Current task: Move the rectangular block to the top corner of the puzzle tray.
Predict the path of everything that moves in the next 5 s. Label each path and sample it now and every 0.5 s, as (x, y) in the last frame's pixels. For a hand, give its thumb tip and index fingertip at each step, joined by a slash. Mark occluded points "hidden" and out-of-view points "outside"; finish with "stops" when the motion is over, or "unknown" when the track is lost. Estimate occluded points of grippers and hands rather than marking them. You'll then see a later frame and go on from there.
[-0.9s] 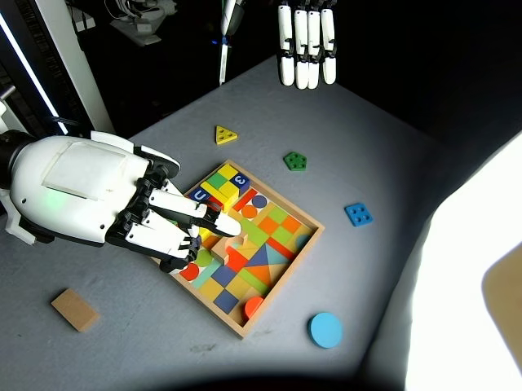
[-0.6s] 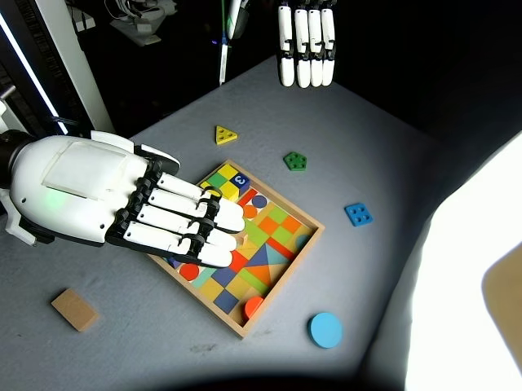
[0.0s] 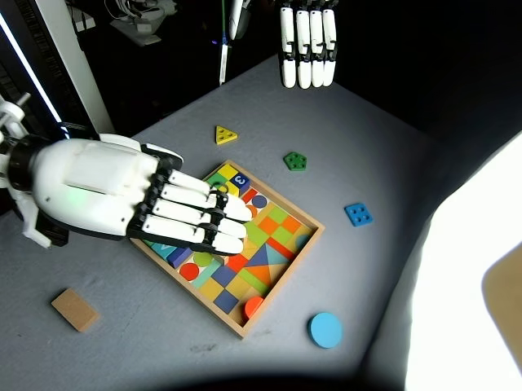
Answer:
wooden block with arch cutout: (229, 248) (229, 248) (229, 248) (229, 248) hidden hidden hidden hidden hidden (245, 300) (246, 302)
left white robot hand: (182, 160)/(245, 207) (199, 165)/(246, 214) (208, 167)/(242, 218) (209, 172)/(237, 222) (208, 178)/(234, 225) (204, 186)/(230, 233) (203, 187)/(229, 234) (203, 198)/(231, 244) (209, 217)/(236, 264) (212, 234)/(240, 283) (214, 242)/(242, 292)
right white robot hand: (235, 38)/(290, 86) (236, 37)/(290, 86) (235, 37)/(291, 86) (236, 38)/(288, 87) (236, 39)/(290, 87) (237, 44)/(290, 92) (235, 42)/(288, 90) (226, 41)/(277, 89) (221, 41)/(274, 90) stops

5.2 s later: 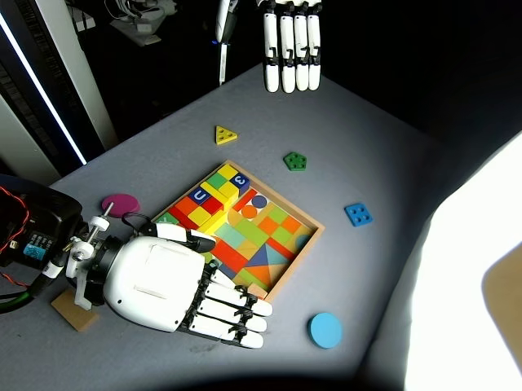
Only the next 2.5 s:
left white robot hand: (214, 244)/(242, 294) (214, 244)/(242, 294) (213, 245)/(240, 298) (208, 237)/(241, 295) (199, 212)/(247, 275) (190, 187)/(254, 256)

